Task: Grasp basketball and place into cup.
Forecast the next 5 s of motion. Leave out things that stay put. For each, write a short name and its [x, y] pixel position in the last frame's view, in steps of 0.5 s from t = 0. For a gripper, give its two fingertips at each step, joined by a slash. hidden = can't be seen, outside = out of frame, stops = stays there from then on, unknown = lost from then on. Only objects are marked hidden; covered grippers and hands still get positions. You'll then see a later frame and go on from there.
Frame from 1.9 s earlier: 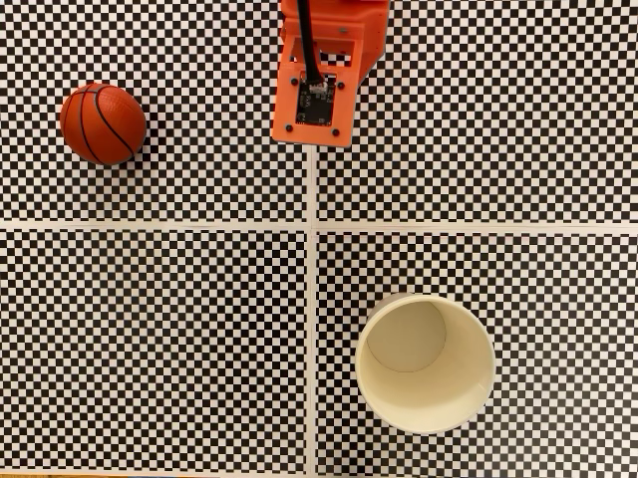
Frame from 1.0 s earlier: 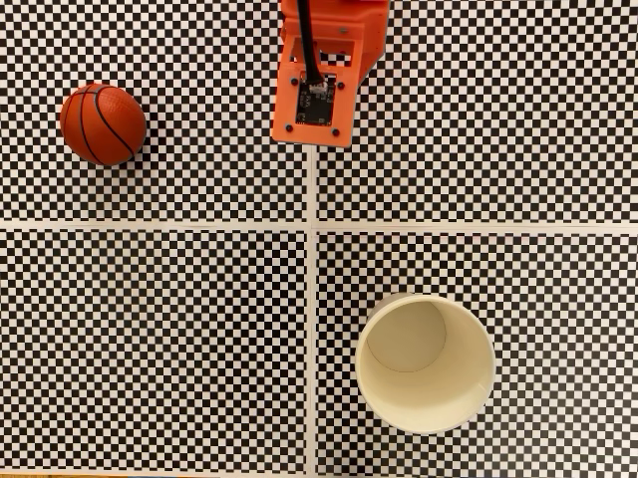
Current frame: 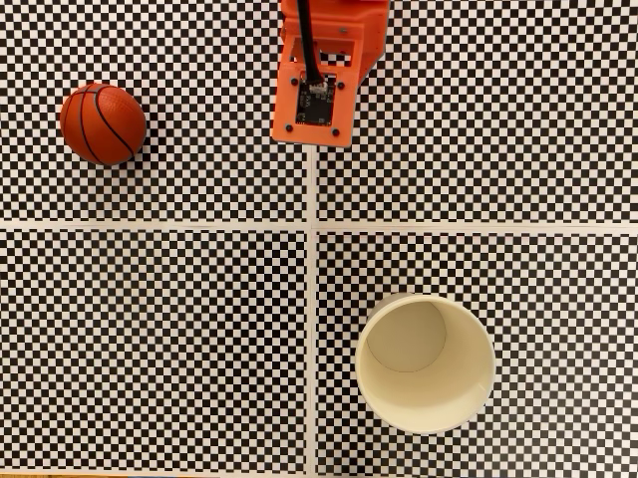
orange robot gripper: [316, 110]/[334, 112] [317, 112]/[335, 113] [299, 121]/[318, 124] [246, 132]/[270, 138] [133, 134]/[162, 148] [52, 81]/[106, 109] [48, 51]/[128, 104] [64, 52]/[137, 113] [70, 64]/[142, 123] [76, 76]/[143, 134] [77, 80]/[142, 139]

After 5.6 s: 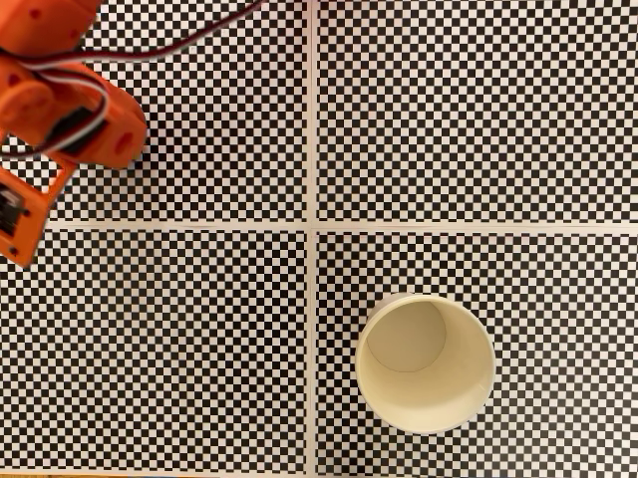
small orange basketball: [104, 123] [104, 123] [104, 123] [105, 126] [109, 134] [108, 139] [159, 151] [283, 170] [401, 210] [433, 292] [450, 357]
orange robot gripper: [79, 85]/[141, 145] [79, 85]/[139, 146] [80, 88]/[139, 146] [83, 100]/[140, 146] [85, 114]/[142, 149] [80, 122]/[142, 153] [126, 141]/[197, 162] [246, 169]/[326, 178] [361, 214]/[448, 210] [390, 292]/[481, 286] [405, 353]/[496, 345]

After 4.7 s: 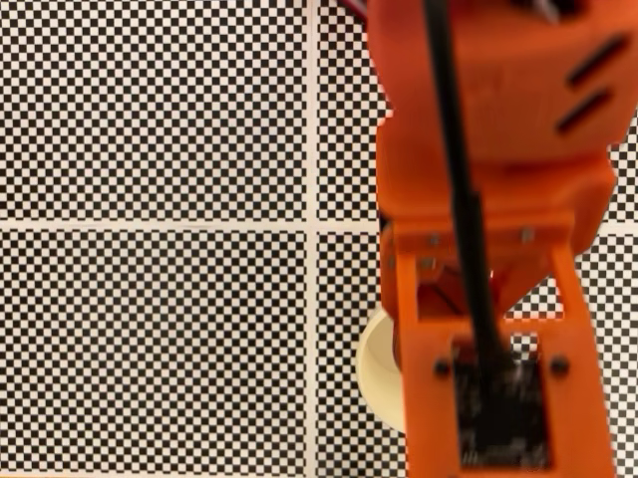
small orange basketball: [446, 325] [453, 378] [449, 397] [444, 405] [441, 404] [436, 401] [409, 365] [412, 349] stops
orange robot gripper: [402, 324]/[494, 317] [407, 372]/[497, 364] [404, 389]/[493, 381] [399, 395]/[488, 387] [388, 389]/[491, 389] [375, 382]/[498, 391] [377, 383]/[513, 394] [349, 343]/[474, 354] [240, 184]/[349, 204] [235, 132]/[321, 147] [261, 113]/[320, 119]

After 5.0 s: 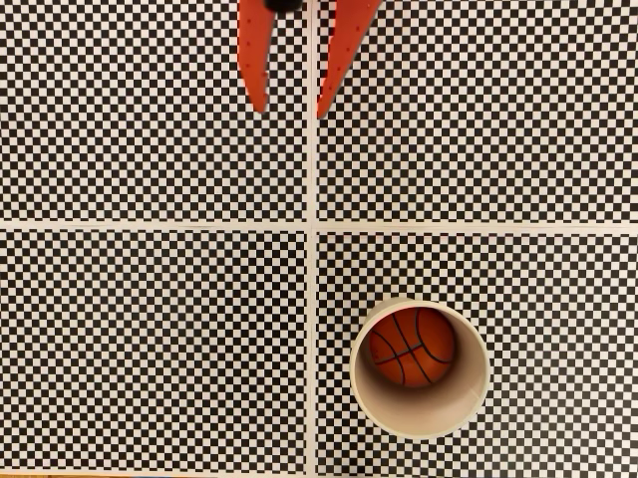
orange robot gripper: [261, 113]/[320, 119] [280, 159]/[309, 166] [287, 188]/[313, 193] [301, 174]/[324, 176] [310, 127]/[331, 129] [314, 112]/[332, 112] stops

